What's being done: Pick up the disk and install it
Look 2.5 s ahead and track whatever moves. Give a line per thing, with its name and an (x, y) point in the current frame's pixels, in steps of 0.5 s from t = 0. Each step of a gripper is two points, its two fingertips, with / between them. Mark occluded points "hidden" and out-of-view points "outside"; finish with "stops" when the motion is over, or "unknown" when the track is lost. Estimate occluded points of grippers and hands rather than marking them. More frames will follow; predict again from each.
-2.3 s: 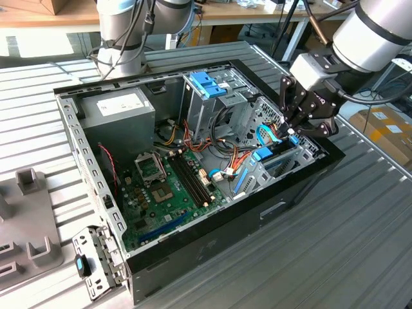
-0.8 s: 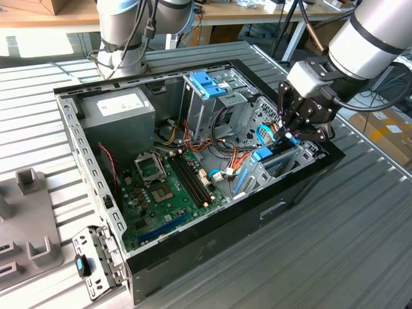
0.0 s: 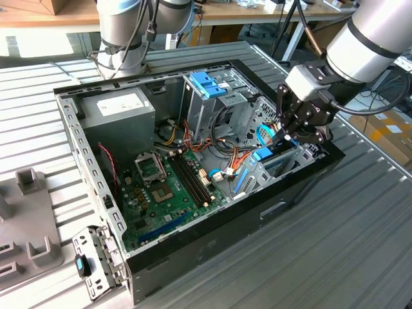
gripper: (279, 140)/(279, 140) (278, 141)/(278, 141) (279, 140)/(279, 140) (282, 138)/(282, 138) (299, 128)/(299, 128) (301, 126)/(301, 127)

